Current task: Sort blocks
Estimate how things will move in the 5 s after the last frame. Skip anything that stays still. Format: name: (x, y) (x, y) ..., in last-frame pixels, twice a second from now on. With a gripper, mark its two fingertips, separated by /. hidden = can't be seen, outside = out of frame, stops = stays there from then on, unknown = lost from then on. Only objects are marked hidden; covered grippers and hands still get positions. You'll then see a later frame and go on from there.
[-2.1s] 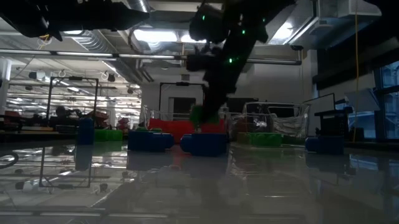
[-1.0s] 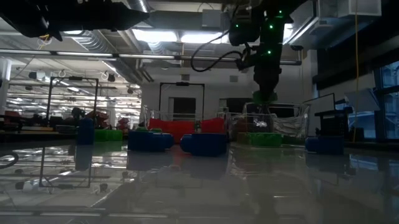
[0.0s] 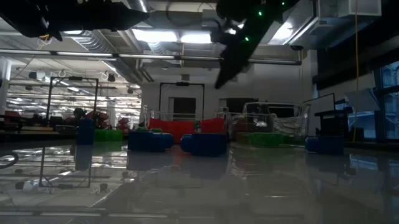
green block: (148, 136) (148, 136) (148, 136) (148, 136) (148, 137) (148, 138) (151, 132) (154, 125) (157, 117) (197, 79) (244, 68)
blue block: (150, 141) (150, 141) (150, 141) (148, 141) (139, 137) (129, 134) (126, 133) stops
robot's right gripper: (216, 83)/(220, 80) (188, 72)/(191, 69) (152, 98)/(157, 94) (146, 119)/(150, 113) (145, 120)/(149, 114) (149, 133)/(150, 125) (139, 140)/(141, 132) (138, 142)/(139, 138) (147, 125)/(146, 121) (191, 83)/(189, 80) (244, 63)/(242, 60)

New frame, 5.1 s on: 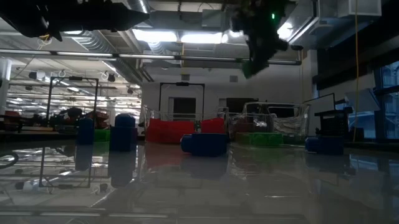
green block: (254, 67) (259, 109) (256, 134) (255, 137) stops
blue block: (325, 145) (325, 145) (325, 145) (325, 145) (325, 145) (325, 145) (325, 145) (325, 145) (322, 145) (316, 145) (314, 145)
robot's right gripper: (252, 68)/(250, 65) (263, 102)/(263, 98) (276, 94)/(274, 92) (340, 88)/(332, 86) (397, 118)/(377, 115) outside/(386, 122) outside outside outside (398, 145)/(390, 143) (380, 137)/(379, 137)

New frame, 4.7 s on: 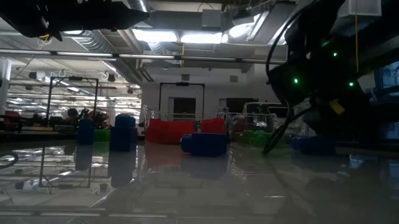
green block: hidden hidden hidden hidden hidden hidden (388, 151) (364, 117) (317, 95) (276, 91) (274, 121)
robot's right gripper: (376, 143)/(372, 143) outside/(398, 127) outside outside outside/(387, 135) outside outside/(389, 149) (381, 119)/(363, 119) (289, 64)/(283, 63) (272, 86)/(271, 84) (264, 92)/(265, 89)

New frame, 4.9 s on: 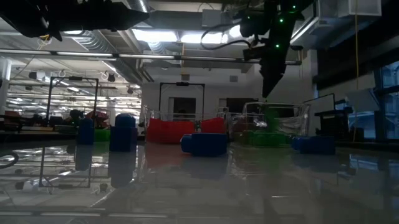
green block: (271, 118) (284, 133) (286, 133) stops
blue block: (314, 145) (314, 145) (314, 145) (314, 145) (317, 145) (322, 145) stops
robot's right gripper: (264, 92)/(265, 89) (289, 79)/(285, 80) (346, 67)/(337, 72) outside outside outside outside outside outside outside outside

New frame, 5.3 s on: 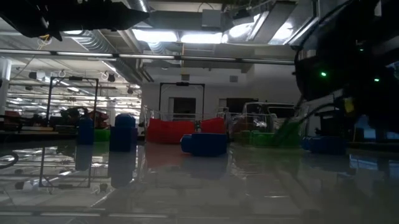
robot's right gripper: outside outside outside outside outside outside outside (372, 94)/(372, 94) (384, 101)/(374, 99) (373, 110)/(338, 100) outside/(358, 117)

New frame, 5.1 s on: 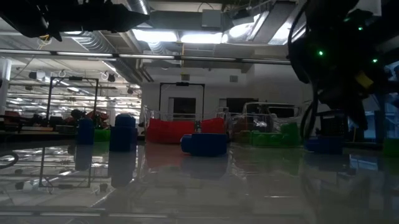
green block: (394, 147) (392, 148) (391, 148) (377, 138) (337, 101) (280, 72) (252, 87) (253, 124) (257, 138) stops
robot's left gripper: (144, 16)/(149, 17) (144, 16)/(149, 17) (143, 16)/(149, 17) (143, 16)/(149, 17) (143, 16)/(149, 17) (143, 16)/(149, 17) (144, 15)/(149, 16) (146, 12)/(149, 11) (167, 19)/(166, 15) (127, 30)/(122, 16) (27, 69)/(25, 51)
robot's right gripper: outside/(367, 123) outside/(383, 140) outside/(391, 147) outside/(390, 145) (380, 108)/(358, 108) (280, 73)/(271, 68) (260, 82)/(257, 76) (257, 76)/(252, 70) (214, 60)/(209, 48) (224, 55)/(210, 47) (223, 57)/(211, 49)

